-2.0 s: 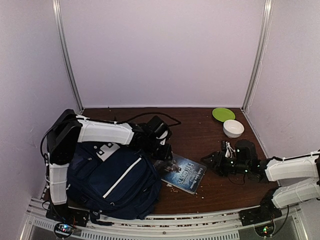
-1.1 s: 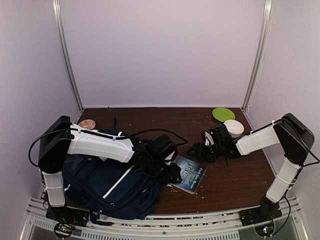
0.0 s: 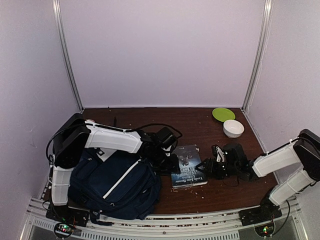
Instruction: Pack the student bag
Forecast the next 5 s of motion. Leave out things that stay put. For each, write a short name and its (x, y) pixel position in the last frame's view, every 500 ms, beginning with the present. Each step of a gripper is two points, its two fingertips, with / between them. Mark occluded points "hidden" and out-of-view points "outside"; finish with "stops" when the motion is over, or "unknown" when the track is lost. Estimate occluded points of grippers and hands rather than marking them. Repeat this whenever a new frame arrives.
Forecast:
blue Wuthering Heights book: (188, 166) (188, 164) (187, 162) (189, 159) (192, 156) (189, 159) (185, 163) (185, 163) (186, 163) (188, 163) (191, 163)
robot's left gripper: (168, 175)/(182, 172) (171, 169)/(178, 168) (173, 167)/(176, 166) (176, 161)/(177, 161) (183, 154)/(183, 154) (198, 156)/(198, 156) (183, 155)/(192, 155) (162, 159)/(178, 158) (168, 165)/(183, 163) (176, 160)/(177, 159) (178, 161)/(179, 160)

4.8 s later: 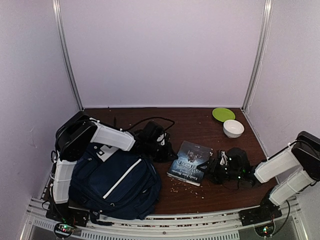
blue Wuthering Heights book: (190, 163) (191, 163) (192, 164) (194, 164) (194, 162) (195, 160) (195, 158) (192, 158) (192, 158) (196, 157) (195, 158)
robot's left gripper: (177, 160)/(178, 160) (180, 163)/(180, 163) (180, 163)/(180, 163) (180, 164)/(180, 163) (179, 164)/(180, 163) (189, 178)/(191, 177) (189, 177)/(192, 176) (187, 178)/(190, 176) (186, 174)/(191, 173) (184, 172)/(190, 170) (162, 146)/(175, 147)
robot's right gripper: (197, 167)/(202, 174) (200, 168)/(205, 176) (202, 165)/(207, 173) (203, 164)/(207, 172) (202, 163)/(206, 171) (198, 145)/(200, 153) (193, 153)/(198, 160) (186, 157)/(194, 160) (189, 156)/(196, 157) (192, 164)/(198, 164) (205, 162)/(209, 162)

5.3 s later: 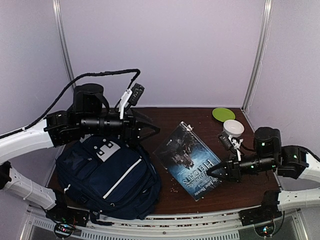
blue Wuthering Heights book: (190, 160) (184, 168) (181, 166) (178, 161) (177, 147) (192, 143) (209, 149) (209, 154) (205, 153) (181, 158) (148, 166)
robot's left gripper: (153, 122)/(161, 134) (164, 134)/(164, 151) (171, 151)/(168, 162) (165, 150)/(164, 153) (160, 134)/(159, 137) (144, 127)/(150, 134) (127, 169)/(143, 183) (125, 177)/(137, 192) (126, 164)/(126, 164) (113, 146)/(113, 146) (111, 145)/(111, 145)
robot's right gripper: (207, 172)/(209, 169) (206, 180)/(205, 177) (205, 178)/(204, 175) (213, 166)/(207, 155) (210, 160)/(204, 153) (208, 153)/(208, 151) (221, 159)/(223, 158) (224, 159)/(226, 158) (221, 160)/(223, 159) (196, 158)/(198, 160) (159, 163)/(161, 166)

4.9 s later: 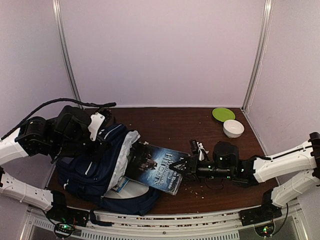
blue Wuthering Heights book: (157, 167) (128, 166) (115, 170) (115, 169) (118, 168) (118, 170) (120, 171) (154, 161) (174, 153) hidden hidden
navy blue backpack: (109, 171) (109, 171) (110, 172) (110, 172) (110, 172) (111, 173) (112, 173) (150, 159) (164, 151) (163, 156) (164, 156)
robot's left gripper: (110, 145)/(110, 145) (110, 146)/(110, 146) (107, 147)/(107, 147) (103, 145)/(103, 145) (104, 146)/(104, 146) (106, 148)/(106, 148) (109, 148)/(109, 148) (142, 127)/(142, 127) (174, 119)/(174, 119) (160, 122)/(173, 131) (126, 137)/(142, 142)
robot's right gripper: (170, 167)/(171, 169) (139, 162)/(140, 165) (115, 158)/(119, 163) (117, 161)/(134, 170) (139, 163)/(157, 162) (142, 172)/(157, 167) (153, 168)/(153, 167) (186, 148)/(187, 148) (200, 143)/(200, 143) (198, 140)/(209, 141) (210, 147)/(219, 148)

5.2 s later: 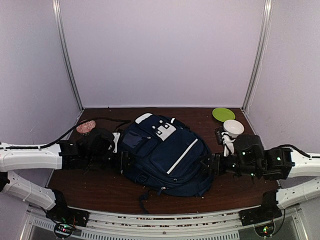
navy blue backpack: (165, 156) (164, 156) (163, 156) (163, 156) (159, 156) (159, 158) (160, 156) (162, 153) stops
robot's left gripper: (123, 159)/(138, 161) (124, 181)/(139, 174) (124, 180)/(137, 170) (135, 173)/(135, 173) (126, 165)/(130, 163) (110, 143)/(127, 145) (114, 131)/(131, 143) (151, 132)/(158, 154) (164, 140)/(165, 162) (168, 149)/(168, 151) (168, 148)/(169, 151)
robot's right gripper: (198, 160)/(208, 159) (186, 172)/(197, 168) (183, 172)/(195, 169) (167, 186)/(177, 181) (185, 155)/(196, 158) (180, 162)/(190, 168) (182, 150)/(182, 150) (180, 130)/(181, 130) (180, 129)/(181, 130) (185, 121)/(192, 126) (196, 130)/(206, 133)

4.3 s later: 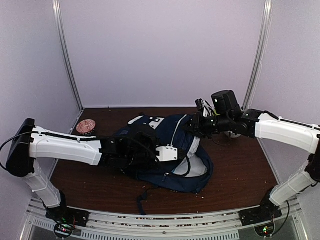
robot's left gripper: (168, 148)/(168, 152) (168, 147)/(168, 151) (168, 146)/(169, 150) (168, 144)/(169, 148) (168, 144)/(169, 147) (168, 143)/(169, 146) (168, 142)/(169, 145) (168, 140)/(169, 144) stops
robot's right gripper: (180, 127)/(184, 130) (198, 125)/(208, 129) (193, 130)/(203, 131) (213, 143)/(223, 145) (201, 120)/(214, 126) (197, 118)/(208, 122) (213, 136)/(214, 136) (207, 130)/(216, 136) (185, 144)/(200, 147) (191, 147)/(206, 149) (184, 150)/(200, 151)

